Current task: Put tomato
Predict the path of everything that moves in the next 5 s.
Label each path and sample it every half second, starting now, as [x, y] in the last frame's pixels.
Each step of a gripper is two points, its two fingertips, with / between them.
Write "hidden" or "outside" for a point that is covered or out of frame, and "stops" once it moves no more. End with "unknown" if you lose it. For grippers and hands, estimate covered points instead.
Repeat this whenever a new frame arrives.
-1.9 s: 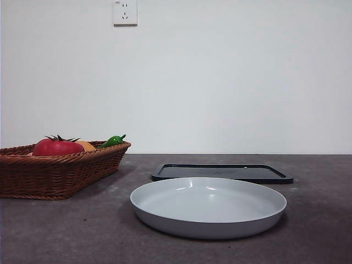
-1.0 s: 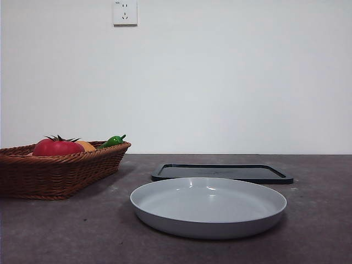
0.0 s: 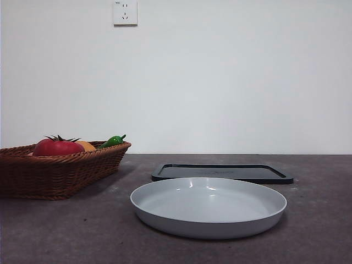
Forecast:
red tomato: [58, 161] [58, 161] [58, 161] [58, 161] [58, 161] [58, 161] [58, 161] [57, 161] [55, 158] [71, 120] [126, 95]
left gripper: outside outside outside [7, 70]/[52, 46] [26, 106]/[67, 97] [37, 130]/[76, 125] [39, 146]/[80, 144] [37, 149]/[78, 150] [36, 144]/[75, 146] [50, 108]/[89, 107] [102, 85]/[143, 78]

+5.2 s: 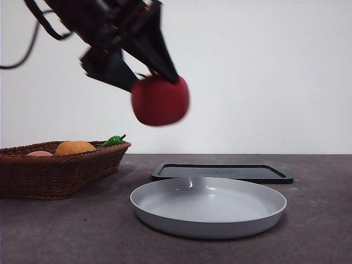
red tomato: [160, 100] [200, 166] [203, 183] [205, 182] [205, 182] [205, 182] [205, 182] [205, 182] [202, 173] [194, 133] [218, 122]
left gripper: [135, 91]/[177, 82] [176, 150]/[221, 151] [176, 158]/[224, 157] [152, 105]/[194, 89] [54, 57]/[86, 35] [0, 57]/[21, 37] [0, 56]/[21, 36] [0, 56]/[21, 36] [0, 56]/[22, 36] [0, 56]/[23, 36] [0, 54]/[26, 34]
right gripper: outside outside outside outside outside [273, 23]/[302, 60] [219, 81]/[256, 108] [183, 153]/[228, 158] [177, 178]/[229, 170] [173, 142]/[219, 134] [203, 127]/[235, 125]

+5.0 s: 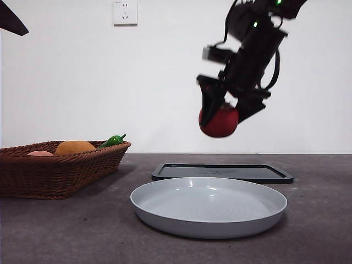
red tomato: [218, 120] [218, 155] stops
left gripper: [0, 54]/[26, 34] [0, 54]/[26, 34] [0, 54]/[26, 34] [0, 54]/[26, 34] [0, 54]/[26, 34] [0, 53]/[26, 33] [0, 42]/[31, 22] [0, 25]/[37, 5] [0, 25]/[37, 5] [0, 25]/[37, 5] outside
right gripper: [203, 126]/[235, 124] [203, 161]/[234, 158] [199, 141]/[235, 145] [213, 56]/[251, 65] outside [288, 10]/[325, 57] [284, 8]/[314, 48] [281, 0]/[305, 37] stops

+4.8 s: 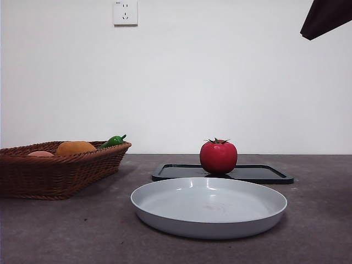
right gripper: [281, 0]/[305, 37] [281, 0]/[305, 37] [281, 0]/[305, 37] [281, 0]/[305, 37] [281, 0]/[305, 37] [277, 0]/[301, 35] [277, 0]/[301, 35] [277, 0]/[301, 32] [311, 0]/[335, 7] outside outside

